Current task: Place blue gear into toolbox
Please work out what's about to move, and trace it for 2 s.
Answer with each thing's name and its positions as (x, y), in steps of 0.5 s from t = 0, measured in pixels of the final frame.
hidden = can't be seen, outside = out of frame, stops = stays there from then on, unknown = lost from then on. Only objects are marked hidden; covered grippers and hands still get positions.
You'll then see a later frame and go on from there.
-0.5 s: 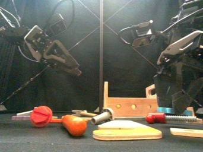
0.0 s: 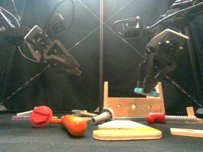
blue gear: (147, 92) (130, 88) (128, 90) (127, 99) hidden
robot's left gripper: (68, 61) (70, 57) stops
robot's right gripper: (148, 81) (131, 79) (128, 82) (128, 91) (129, 91)

